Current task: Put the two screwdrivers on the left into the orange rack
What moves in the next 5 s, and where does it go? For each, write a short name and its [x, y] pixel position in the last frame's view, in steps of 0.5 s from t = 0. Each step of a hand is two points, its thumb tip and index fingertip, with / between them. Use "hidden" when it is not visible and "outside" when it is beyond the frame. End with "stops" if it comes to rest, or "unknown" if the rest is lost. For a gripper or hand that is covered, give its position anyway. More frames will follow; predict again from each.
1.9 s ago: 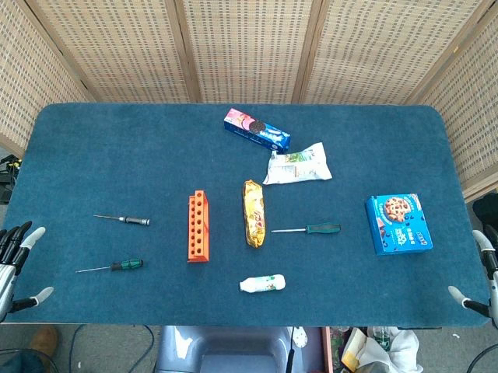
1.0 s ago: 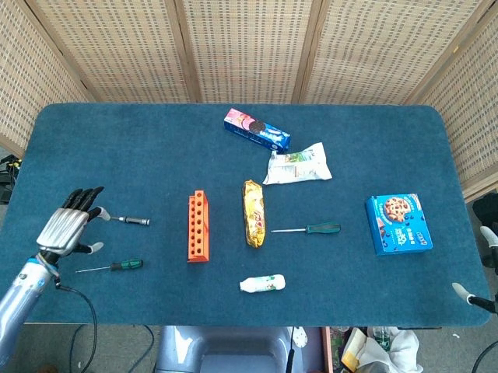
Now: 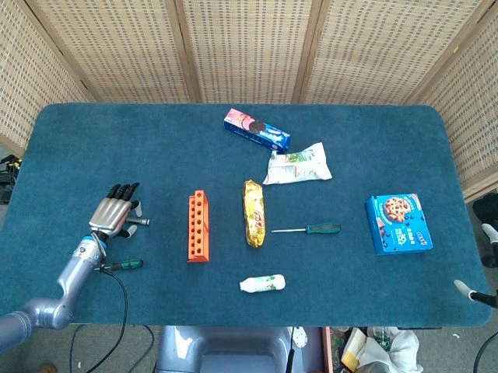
silver and black screwdriver: [127, 220] [127, 220] [128, 220] [137, 214] [157, 215] [186, 231] [195, 236] [196, 239] [196, 239] stops
left robot hand: [135, 227]/[140, 215] [140, 226]/[144, 217] [143, 225]/[146, 218] [147, 219]/[150, 211] [158, 220]/[162, 211] [183, 235]/[187, 225] [191, 240]/[195, 229] [193, 242]/[198, 231] [194, 243]/[198, 231] [195, 244]/[199, 233] [196, 246]/[199, 235]

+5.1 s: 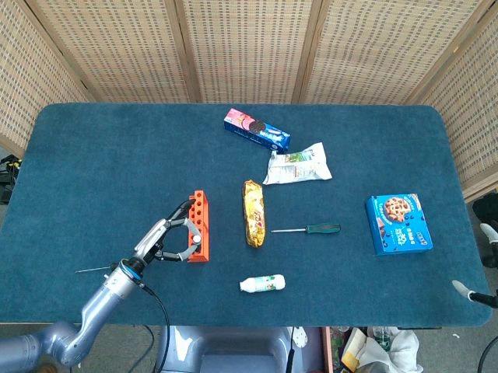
left robot hand: [196, 246]/[199, 235] [198, 247]/[202, 238] [200, 249]/[203, 240] [190, 264]/[195, 203] [194, 260]/[211, 200] [197, 254]/[221, 217] [191, 245]/[213, 241] [190, 244]/[209, 243] [188, 244]/[204, 245] [184, 243]/[198, 246] [172, 246]/[186, 239]

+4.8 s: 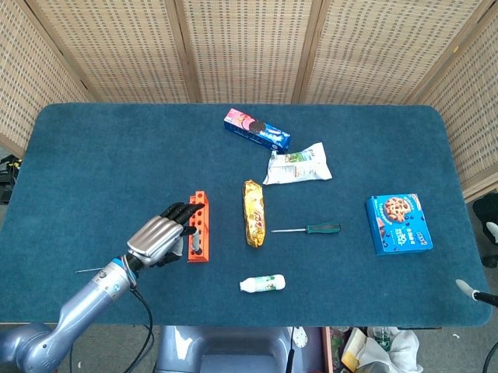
green and black screwdriver: [117, 267] [117, 267] [117, 267] [117, 267] [117, 267] [117, 267] [117, 267] [118, 266] [127, 245] [157, 205] [183, 191]
left robot hand: [182, 242]/[195, 247] [157, 253]/[171, 227] [133, 265]/[143, 228] [119, 272]/[122, 247] [124, 270]/[126, 250] [129, 271]/[130, 254] [131, 272]/[132, 258] [132, 271]/[132, 258] [137, 249]/[137, 236] [163, 210]/[163, 195] [188, 196]/[186, 180]
right robot hand: [457, 281]/[487, 223] [455, 281]/[485, 224] [453, 282]/[482, 224] [451, 282]/[479, 225] [451, 282]/[479, 225] [452, 282]/[480, 225] [452, 282]/[480, 225] [451, 283]/[479, 225] [449, 283]/[477, 225] [450, 281]/[477, 224] [454, 278]/[483, 222]

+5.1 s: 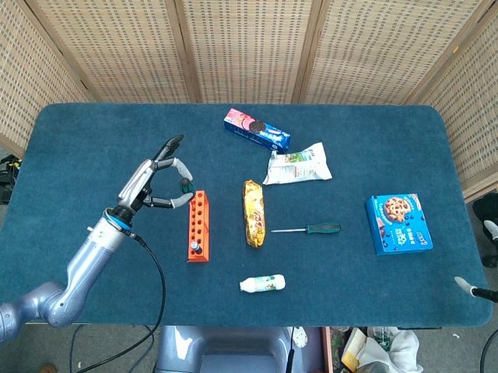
green and black screwdriver: [188, 190] [194, 191] [196, 191] [194, 191] [188, 191] [190, 191] [194, 191] [194, 195] [194, 203] [194, 208] [194, 209]
left robot hand: [192, 194]/[191, 179] [199, 195]/[198, 180] [201, 195]/[200, 181] [198, 195]/[197, 181] [192, 194]/[190, 180] [193, 195]/[192, 181] [197, 194]/[196, 180] [197, 199]/[197, 185] [197, 207]/[196, 194] [197, 212]/[195, 200] [195, 213]/[195, 202]

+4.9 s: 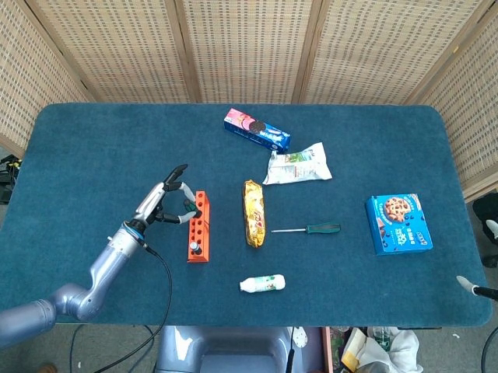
left robot hand: [195, 213]/[195, 201] [195, 214]/[195, 203] [187, 204]/[196, 191] [185, 217]/[188, 169] [142, 194]/[153, 189] [132, 194]/[144, 208] [149, 199]/[159, 213] [163, 198]/[173, 209] [171, 198]/[181, 208] stops

